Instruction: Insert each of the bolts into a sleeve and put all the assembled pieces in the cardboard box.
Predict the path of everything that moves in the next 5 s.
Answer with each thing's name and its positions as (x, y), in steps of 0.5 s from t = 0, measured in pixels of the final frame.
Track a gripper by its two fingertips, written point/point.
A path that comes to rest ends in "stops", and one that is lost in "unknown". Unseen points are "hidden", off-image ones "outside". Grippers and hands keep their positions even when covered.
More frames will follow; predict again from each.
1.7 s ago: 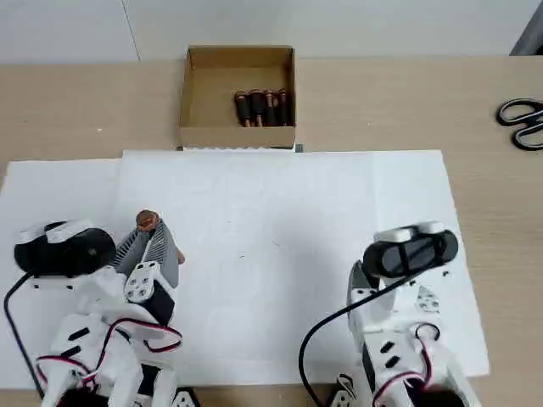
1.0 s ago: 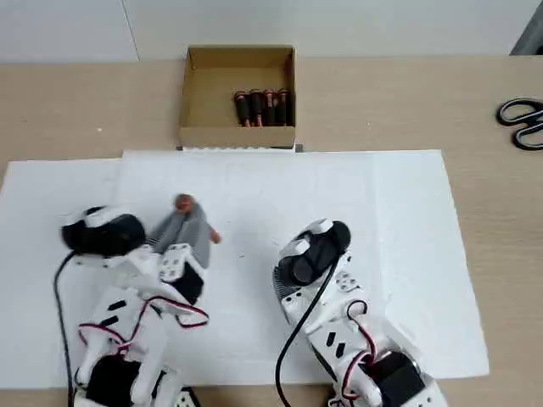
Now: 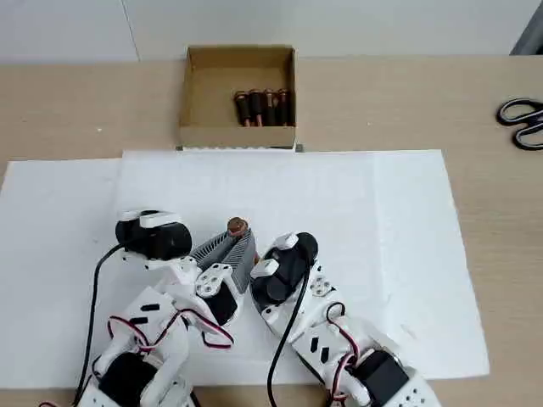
copper-colored bolt: (247, 243) (251, 251) (253, 257) (255, 259) (266, 259) (277, 250) hidden hidden hidden hidden hidden
left gripper: (232, 231)/(249, 231) (236, 240)/(254, 240) (239, 247)/(257, 247) (239, 249)/(258, 254) (243, 249)/(264, 273) (206, 241)/(232, 244) (194, 235)/(215, 237) (182, 230)/(198, 231) (171, 225)/(181, 224) stops
right gripper: (256, 268)/(271, 259) (254, 263)/(268, 253) (252, 260)/(266, 250) (252, 260)/(266, 250) (255, 259)/(271, 247) (265, 248)/(281, 236) (270, 194)/(286, 185) (275, 141)/(290, 134) (281, 88)/(295, 83) (260, 92)/(274, 85) (252, 95)/(278, 74)

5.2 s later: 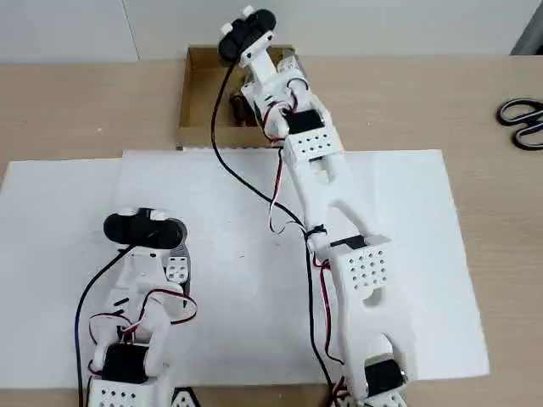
right gripper: (252, 94)/(286, 65) (255, 82)/(286, 58) (261, 72)/(291, 54) (280, 74)/(310, 60) (327, 135)/(354, 125) (361, 194)/(383, 189) (365, 229)/(381, 226) (368, 259)/(378, 258) (363, 269)/(373, 267) stops

